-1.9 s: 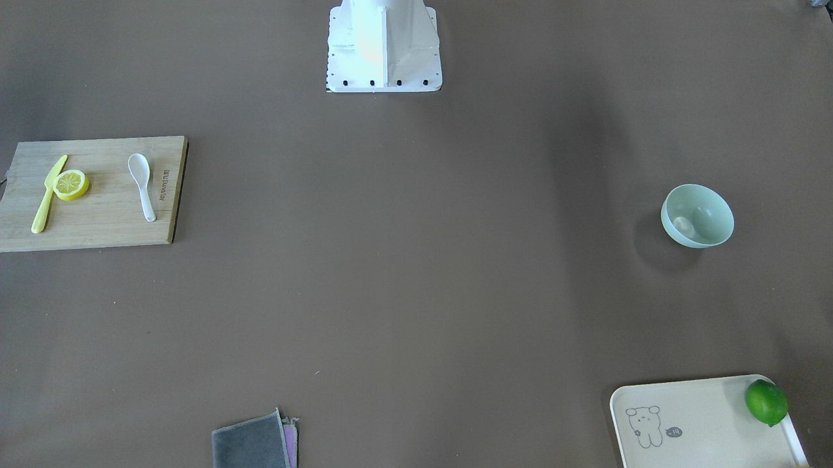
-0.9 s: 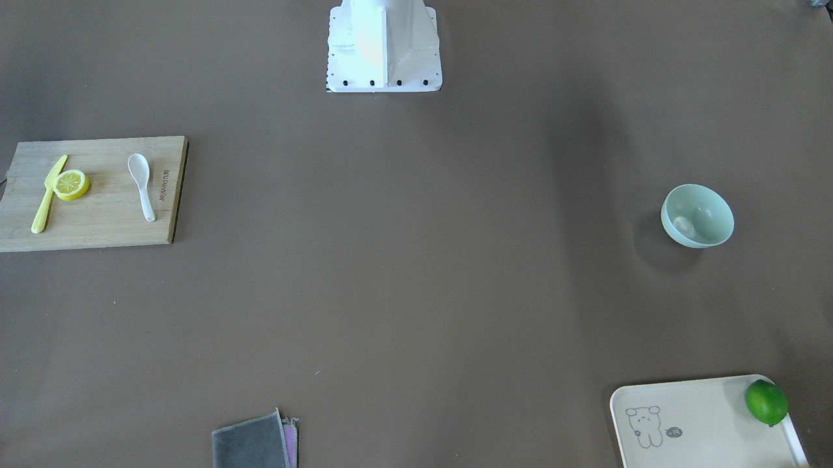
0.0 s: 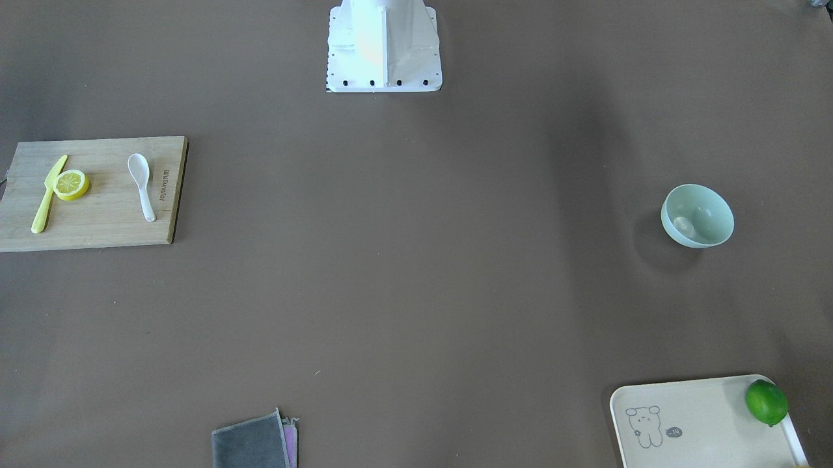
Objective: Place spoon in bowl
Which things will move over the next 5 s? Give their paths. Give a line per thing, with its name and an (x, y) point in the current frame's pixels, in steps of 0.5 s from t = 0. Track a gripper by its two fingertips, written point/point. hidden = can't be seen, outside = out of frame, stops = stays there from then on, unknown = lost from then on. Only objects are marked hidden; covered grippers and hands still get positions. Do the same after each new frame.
robot's left gripper: outside outside outside outside outside outside outside/(784, 191) (804, 226)/(760, 213) (782, 227)/(741, 214) (754, 225)/(715, 213) (743, 224)/(706, 212)

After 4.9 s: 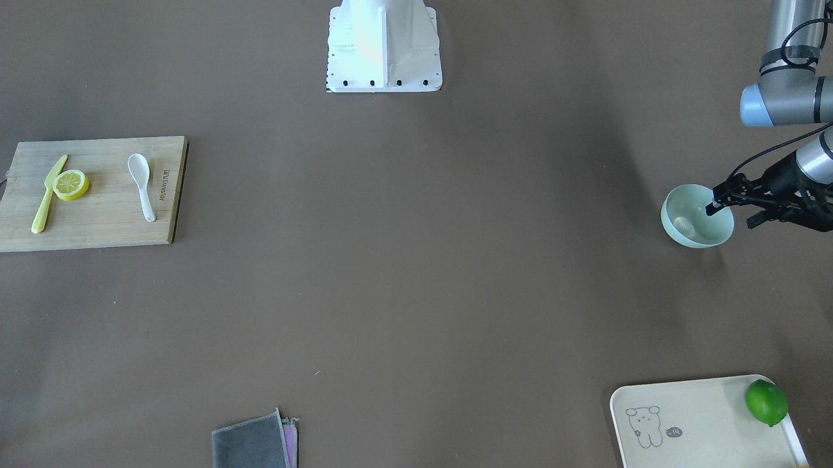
pale green bowl: (698, 216) (690, 221) (682, 226) (625, 225) (530, 217) (469, 213) (424, 212) (389, 211) stops
robot's left gripper: (746, 224)/(708, 212) (732, 223)/(706, 215) (713, 226)/(711, 225) (671, 240)/(670, 240) (557, 222)/(556, 222) (472, 209)/(469, 209) (431, 209)/(429, 209) (424, 210)/(421, 210) (435, 193)/(394, 190) (466, 189)/(421, 179) (480, 190)/(434, 177)
robot's right gripper: outside (13, 192)/outside (19, 194)/outside (34, 198)/outside (79, 210)/(28, 213) (110, 207)/(60, 215) (121, 203)/(72, 213) (129, 201)/(79, 211) (142, 197)/(94, 207) (167, 192)/(120, 204) (167, 189)/(122, 201)

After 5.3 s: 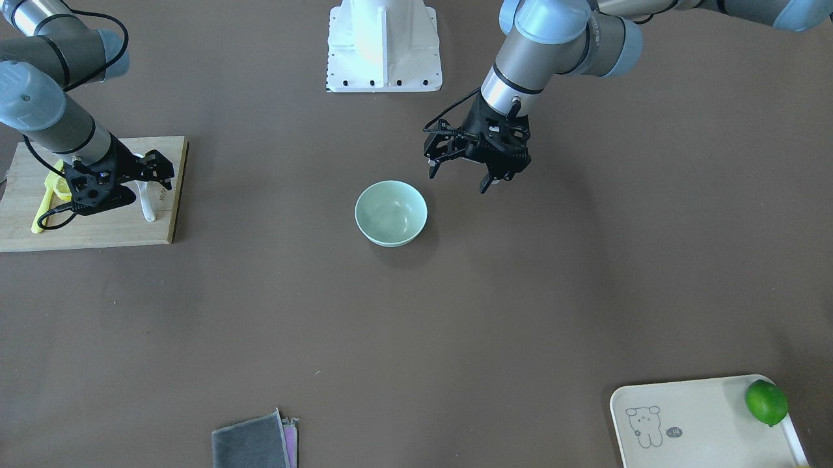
white spoon: (142, 183) (142, 183) (142, 183) (143, 183) (184, 189) (226, 195) (285, 202) (356, 210) (371, 212) (383, 214) (388, 220)
robot's left gripper: (480, 190)/(434, 176) (479, 188)/(433, 174) (479, 188)/(433, 174) (480, 188)/(434, 175) (528, 205)/(481, 191) (612, 224)/(562, 214) (696, 236)/(646, 231) (723, 230)/(675, 227) (731, 232)/(684, 229) stops
robot's right gripper: (170, 187)/(128, 198) (165, 188)/(133, 196) (155, 193)/(143, 195) (154, 192)/(145, 194) (166, 191)/(157, 194) (216, 204)/(207, 207) (304, 209)/(294, 211) (367, 224)/(358, 225) (387, 221)/(378, 223) (396, 227)/(386, 228) (416, 220)/(377, 226)

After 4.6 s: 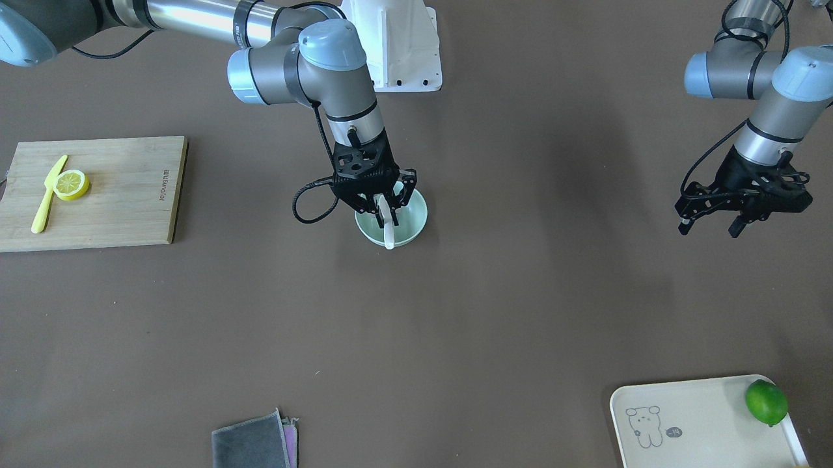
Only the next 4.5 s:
robot's left gripper: (730, 235)/(684, 232) (730, 236)/(683, 233) (744, 228)/(696, 222) (822, 212)/(768, 204) outside/(802, 196) outside outside outside outside outside
robot's right gripper: (398, 227)/(385, 229) (420, 218)/(376, 225) (379, 203)/(327, 211) (253, 194)/(199, 204) (100, 204)/(42, 214) outside outside outside stops

